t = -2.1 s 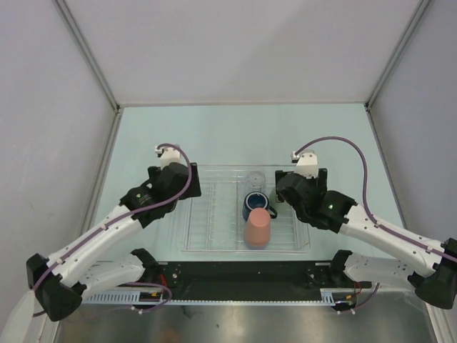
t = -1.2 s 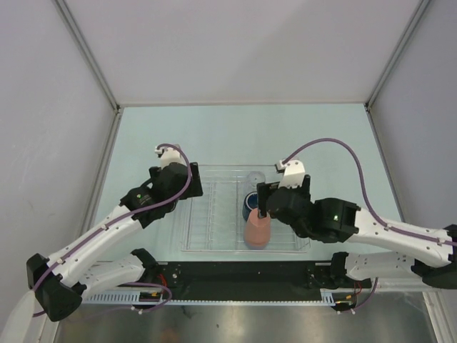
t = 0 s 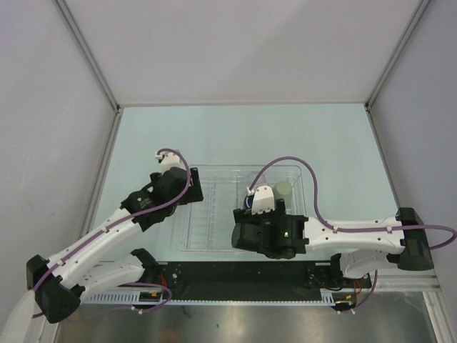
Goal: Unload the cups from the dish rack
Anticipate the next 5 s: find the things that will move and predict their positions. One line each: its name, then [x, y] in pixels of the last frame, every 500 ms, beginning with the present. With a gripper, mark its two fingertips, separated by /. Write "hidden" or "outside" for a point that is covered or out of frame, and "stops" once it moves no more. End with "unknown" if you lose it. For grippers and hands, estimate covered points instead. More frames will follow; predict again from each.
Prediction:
salmon pink cup: hidden hidden hidden [262, 201] [274, 166] [267, 153] [255, 154] [237, 161] [235, 154] [189, 124] [169, 139]
robot's left gripper: [173, 191]/[199, 188] [174, 193]/[200, 190] [175, 193]/[200, 190] [175, 193]/[200, 190] [191, 173]/[213, 171] [214, 157]/[230, 162] [230, 156]/[239, 163] [238, 159]/[240, 162] [239, 154]/[239, 154] [186, 110]/[188, 110] [177, 144]/[179, 144]
robot's right gripper: [244, 224]/[272, 217] [249, 222]/[270, 217] [248, 220]/[269, 214] [262, 189]/[285, 186] [280, 158]/[300, 160] [273, 145]/[280, 149] [262, 147]/[263, 150] [244, 155]/[245, 158] [253, 146]/[259, 151] [290, 126]/[306, 137] [291, 144]/[312, 156]

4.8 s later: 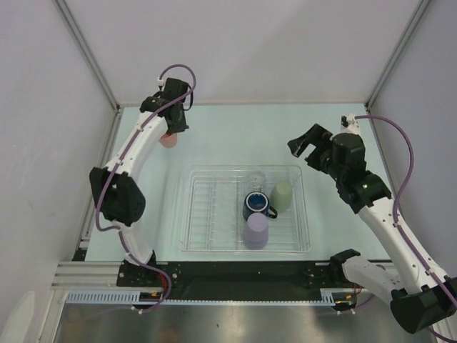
salmon pink cup: [169, 133] [171, 151] [171, 156] stops
robot's left gripper: [175, 131]/[177, 131] [180, 149]/[182, 149] [181, 155]/[183, 155] [169, 155]/[190, 152] [158, 123]/[183, 115] [188, 136]/[216, 135] [193, 136]/[221, 136] [185, 144]/[213, 144] [179, 157]/[207, 156] [179, 162]/[206, 162] [180, 167]/[207, 167]
robot's right gripper: [290, 142]/[311, 154] [291, 146]/[312, 157] [289, 149]/[310, 159] [287, 150]/[308, 160] [281, 161]/[307, 167] [276, 188]/[306, 189] [275, 190]/[306, 190] [275, 186]/[306, 186] [251, 205]/[280, 199] [242, 223]/[270, 216] [244, 227]/[260, 223]

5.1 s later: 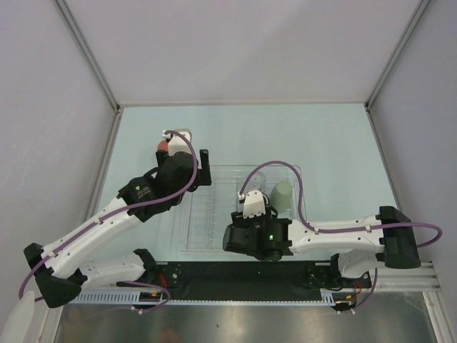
lavender cup: hidden [253, 194] [278, 156] [255, 154] [245, 157] [244, 158] [230, 147] hidden [173, 124] [171, 131] [169, 144]
robot's left gripper: [180, 167]/[207, 167] [180, 167]/[207, 167] [194, 160]/[216, 161] [222, 154]/[238, 162] [238, 159]/[250, 168] [248, 168]/[248, 168] [237, 157]/[238, 157] [186, 117]/[188, 117] [175, 129]/[177, 129] [178, 136]/[180, 136] [178, 147]/[180, 146]
robot's right gripper: [242, 227]/[260, 222] [242, 202]/[263, 198] [284, 150]/[298, 154] [265, 150]/[271, 151] [257, 152]/[260, 152] [256, 152]/[256, 153] [264, 141]/[277, 145] [281, 148]/[304, 156] [278, 154]/[302, 161] [274, 157]/[298, 163] [272, 159]/[296, 166]

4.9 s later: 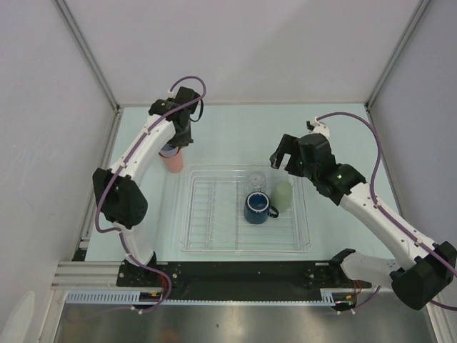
pale green cup: [281, 196] [281, 196] [281, 196] [281, 196] [281, 196] [281, 196] [284, 190] [284, 167] [267, 156] [258, 154] [250, 158]
robot's left gripper: [177, 147]/[179, 147] [174, 145]/[180, 144] [165, 134]/[186, 131] [166, 129]/[191, 125] [188, 156]/[211, 156] [190, 158]/[213, 158] [191, 158]/[213, 158] [197, 155]/[220, 155] [223, 151]/[238, 158] [242, 156]/[251, 167] [252, 164]/[255, 169]
robot's right gripper: [272, 158]/[296, 164] [272, 160]/[296, 166] [270, 163]/[295, 168] [267, 178]/[294, 178] [273, 190]/[299, 190] [271, 193]/[294, 194] [276, 192]/[294, 193] [280, 160]/[297, 163] [266, 154]/[272, 158] [264, 151]/[262, 152] [248, 160]/[247, 161]

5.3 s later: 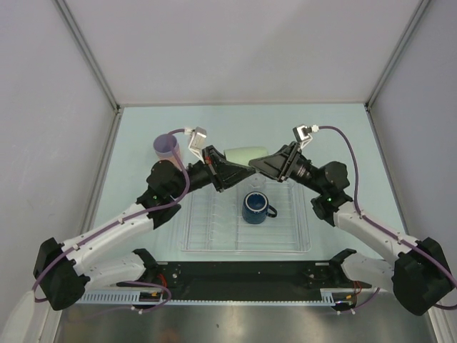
pale green cup: [246, 160] [239, 156] [189, 114] hidden [164, 136] [167, 145] [168, 150] hidden hidden hidden [168, 150]
robot's left gripper: [254, 167]/[254, 168] [248, 163]/[249, 164] [191, 116]/[194, 116] [168, 129]/[171, 129] [168, 140]/[171, 139] [173, 142]/[179, 141] [164, 126]/[180, 122] [184, 137]/[200, 136] [192, 154]/[207, 154] [196, 159]/[211, 159] [199, 163]/[214, 163]
robot's right gripper: [250, 161]/[248, 161] [273, 141]/[279, 144] [286, 149]/[305, 158] [287, 155]/[308, 164] [285, 158]/[305, 166] [283, 160]/[303, 168] [274, 166]/[296, 171] [252, 194]/[277, 189] [246, 210]/[270, 201] [244, 211]/[266, 201] [240, 209]/[262, 200]

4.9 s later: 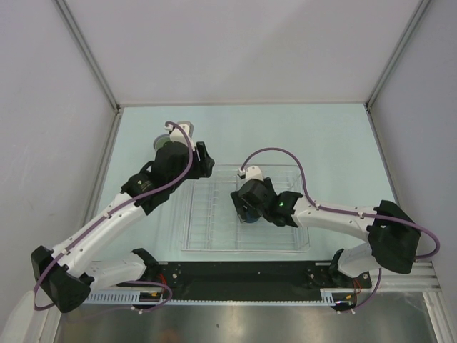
dark blue mug: [252, 207] [257, 209] [265, 183] [267, 164] [266, 157] [261, 158] [254, 163] [253, 160] [251, 149] [239, 123] [227, 128]
robot's left gripper: [198, 161]/[213, 161] [200, 164]/[215, 164] [207, 163]/[221, 163] [225, 165]/[234, 167] [239, 160]/[244, 164] [245, 161]/[248, 166] [259, 170]/[259, 171] [264, 160]/[264, 161] [260, 159]/[261, 159] [255, 99]/[257, 99] [229, 131]/[231, 131]
robot's right gripper: [241, 210]/[262, 201] [246, 211]/[268, 202] [257, 186]/[280, 181] [267, 163]/[278, 165] [270, 155]/[271, 157] [267, 155]/[268, 157] [258, 162]/[259, 164] [262, 153]/[267, 156] [281, 140]/[294, 145] [289, 144]/[308, 153] [287, 151]/[307, 161]

